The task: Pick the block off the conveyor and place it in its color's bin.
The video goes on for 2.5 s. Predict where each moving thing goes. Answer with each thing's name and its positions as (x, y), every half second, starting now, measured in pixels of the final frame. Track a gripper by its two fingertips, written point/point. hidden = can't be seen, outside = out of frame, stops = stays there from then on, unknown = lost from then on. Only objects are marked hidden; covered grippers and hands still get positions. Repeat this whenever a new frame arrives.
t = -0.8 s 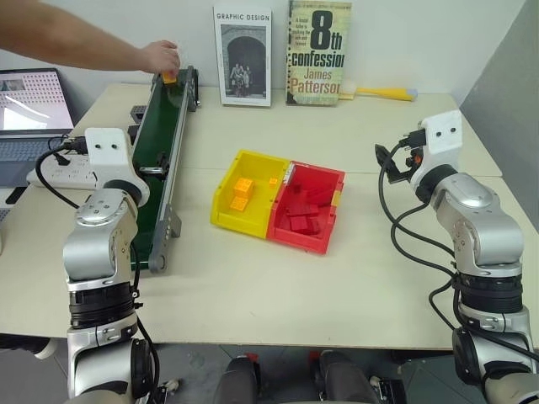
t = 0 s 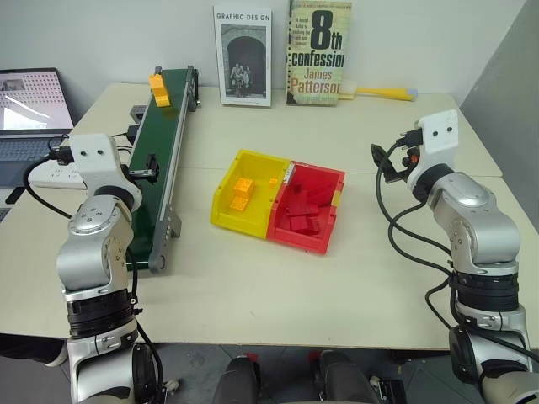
yellow-orange toy block: (159, 90) (154, 109) (149, 127) (140, 149) (135, 170) (186, 148)
left gripper: (108, 157)/(152, 155) (106, 155)/(151, 153) (105, 156)/(150, 154) (108, 157)/(151, 155) (121, 166)/(148, 162) (179, 137)/(204, 139)
right gripper: (371, 145)/(417, 136) (321, 156)/(346, 127) (301, 174)/(316, 137) (299, 178)/(312, 140) (300, 179)/(314, 140) (313, 183)/(329, 145)

